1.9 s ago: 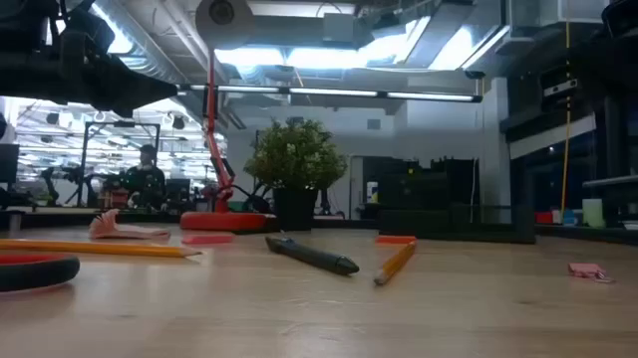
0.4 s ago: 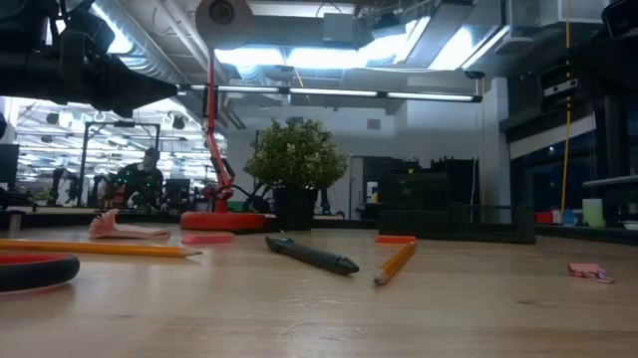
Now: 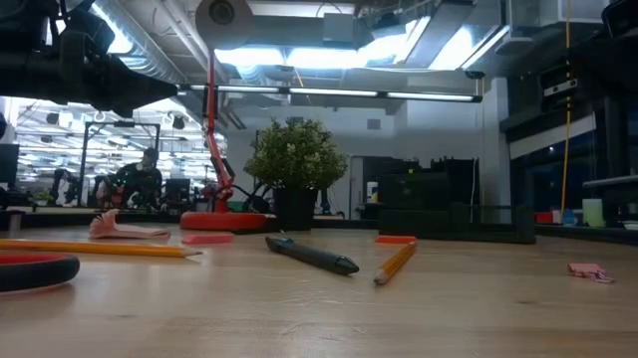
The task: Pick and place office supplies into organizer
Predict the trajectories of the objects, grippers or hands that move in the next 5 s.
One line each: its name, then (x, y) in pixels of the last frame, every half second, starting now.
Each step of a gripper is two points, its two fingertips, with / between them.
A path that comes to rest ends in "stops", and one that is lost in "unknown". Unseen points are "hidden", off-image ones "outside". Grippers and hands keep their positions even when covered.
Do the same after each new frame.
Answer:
robot's left gripper: (176, 92)/(176, 92) (176, 92)/(176, 92) (176, 92)/(176, 92) (176, 92)/(176, 92) (176, 92)/(176, 92) (176, 90)/(176, 90) (175, 89)/(175, 89) (152, 67)/(152, 67) (168, 85)/(168, 85) (186, 74)/(185, 74) (169, 103)/(169, 103)
robot's right gripper: (572, 63)/(566, 66) (572, 63)/(566, 66) (572, 63)/(566, 66) (572, 63)/(566, 66) (572, 62)/(566, 64) (569, 62)/(563, 64) (568, 59)/(562, 61) (568, 43)/(562, 46) (528, 37)/(527, 37) (482, 57)/(482, 57) (455, 65)/(455, 65)

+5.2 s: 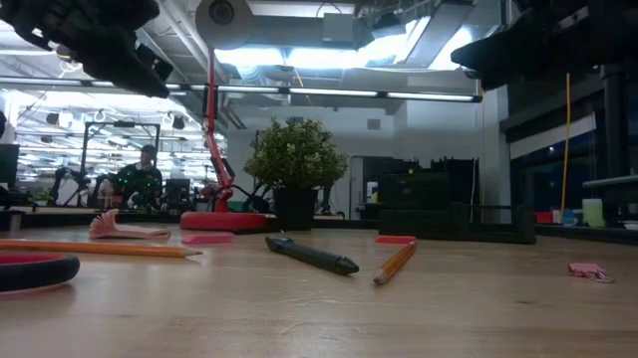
pink sticky note pad: (124, 230) (124, 230) (124, 230) (124, 230) (124, 230) (124, 230) (124, 230) (127, 230) (137, 230) (147, 230) (152, 229)
robot's left gripper: (165, 97)/(165, 97) (157, 121)/(153, 120) (166, 122)/(155, 117) (123, 152)/(110, 150) (113, 190)/(91, 193) (119, 203)/(96, 206) (122, 207)/(99, 209) (118, 218)/(95, 222) (128, 218)/(106, 223) (145, 220)/(126, 225) (145, 220)/(139, 222)
robot's right gripper: (449, 65)/(449, 65) (444, 54)/(444, 55) (437, 63)/(436, 63) (437, 66)/(436, 67) stops

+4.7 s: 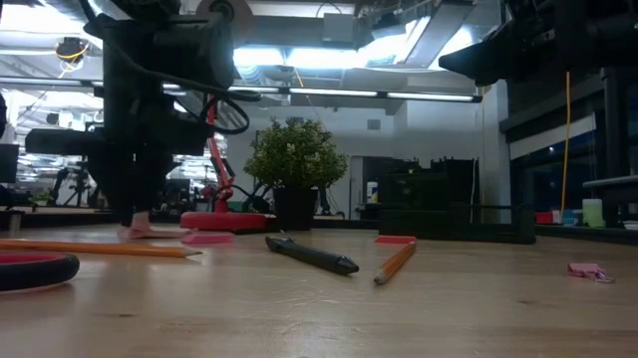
pink sticky note pad: (151, 230) (153, 229) (156, 228) (158, 227) stops
robot's left gripper: (142, 221)/(129, 224) (147, 220)/(140, 222) (158, 214)/(144, 221) (160, 208)/(146, 214) (166, 202)/(153, 209) (164, 209)/(151, 216) (167, 211)/(153, 219) (165, 214)/(152, 222) (169, 215)/(157, 223) (162, 222)/(150, 230) (157, 224)/(147, 231)

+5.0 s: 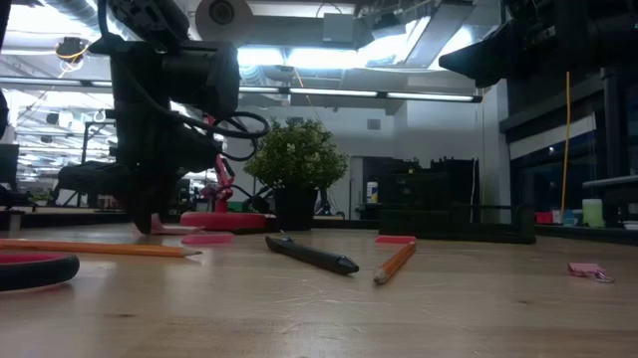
pink sticky note pad: (162, 228) (169, 223) (176, 219) (196, 200) (226, 170) (289, 128) (324, 105) (324, 102) stops
robot's left gripper: (157, 224)/(147, 231) (153, 227)/(152, 227) (160, 214)/(160, 214) (191, 176)/(191, 176) (219, 144)/(219, 144) (277, 104)/(277, 104) (308, 83)/(308, 83) stops
robot's right gripper: (437, 69)/(436, 69) (437, 69)/(436, 69) (437, 69)/(436, 69) (438, 69)/(437, 69) (437, 64)/(436, 65) (441, 60)/(439, 64) (423, 44)/(415, 62) (379, 38)/(375, 65) (375, 62)/(374, 98) (366, 70)/(365, 110) (347, 65)/(345, 105)

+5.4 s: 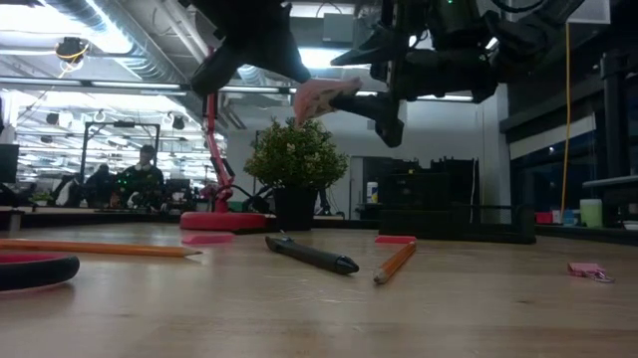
pink sticky note pad: (324, 96) (323, 87) (326, 81) (328, 74) (373, 80) (428, 90) (467, 116) (494, 146) (491, 170) (487, 186) (487, 197)
robot's left gripper: (305, 77)/(305, 78) (305, 77)/(305, 77) (305, 74)/(303, 77) (284, 71)/(281, 78) (264, 59)/(264, 59) (259, 61)/(259, 61) (261, 55)/(261, 55) stops
robot's right gripper: (329, 70)/(328, 109) (329, 86)/(329, 94) (329, 86)/(329, 87) (334, 85)/(334, 87) (370, 70)/(370, 72) (437, 96)/(437, 97) (503, 132)/(503, 132) (508, 159)/(508, 159) (505, 180)/(505, 181) (500, 192)/(500, 192) (501, 202)/(501, 203)

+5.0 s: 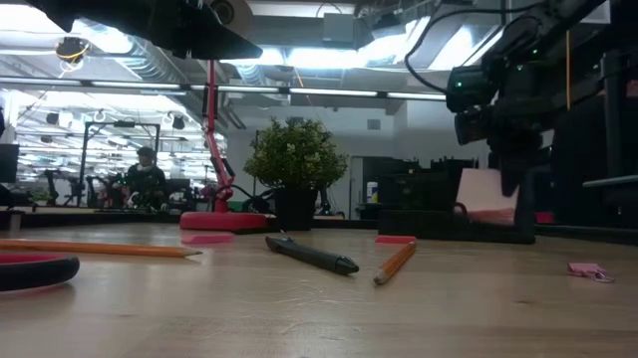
pink sticky note pad: (487, 197) (488, 209) (486, 211) (485, 214) (485, 219) (484, 219) (485, 224) stops
robot's left gripper: (261, 54)/(261, 54) (262, 54)/(262, 54) (262, 54)/(262, 54) (262, 54)/(262, 54) (262, 54)/(262, 54) (262, 54)/(262, 54) (262, 52)/(262, 52) (262, 54)/(262, 54) (261, 45)/(261, 45) (243, 59)/(243, 59) (238, 55)/(238, 54)
robot's right gripper: (501, 202)/(501, 203) (505, 215)/(505, 216) (500, 221)/(500, 223) (497, 221)/(497, 226) (497, 224)/(496, 228) (496, 225)/(494, 226) (487, 208)/(486, 208) (445, 132)/(444, 136) (428, 78)/(427, 80) (429, 96)/(428, 96) (477, 118)/(477, 118)

